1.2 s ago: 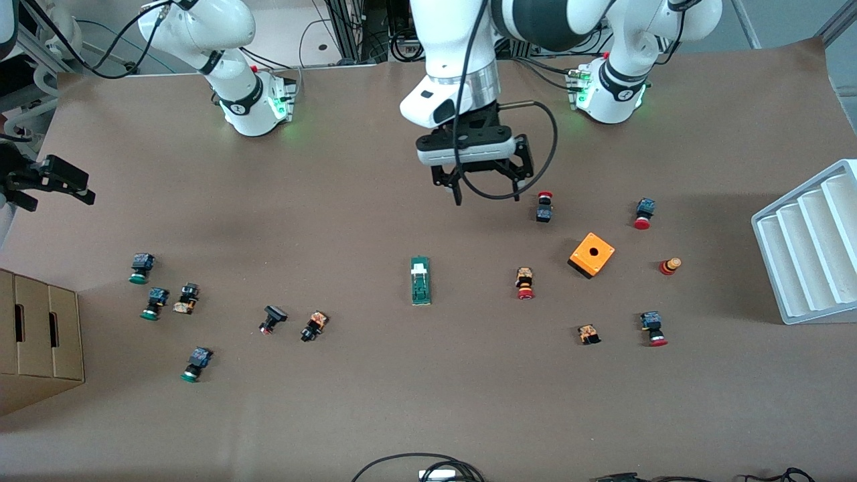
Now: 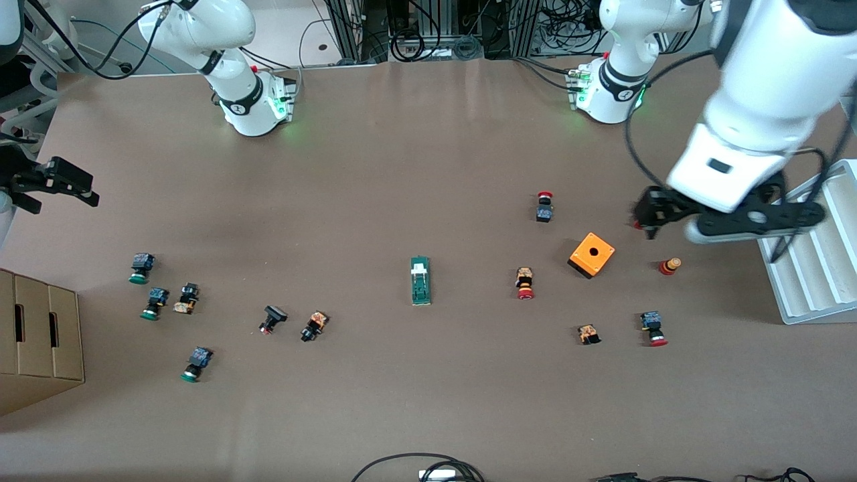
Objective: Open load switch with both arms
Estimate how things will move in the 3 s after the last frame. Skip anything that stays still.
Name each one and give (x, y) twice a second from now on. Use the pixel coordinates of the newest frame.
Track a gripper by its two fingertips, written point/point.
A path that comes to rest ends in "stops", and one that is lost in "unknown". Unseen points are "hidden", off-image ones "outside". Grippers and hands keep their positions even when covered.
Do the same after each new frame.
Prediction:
robot's left gripper: (649, 235)/(713, 228) (705, 232)/(760, 217) (702, 228)/(750, 208) (738, 228)/(781, 205) (748, 209)/(803, 199) (760, 204)/(818, 196) (800, 192)/(854, 180)

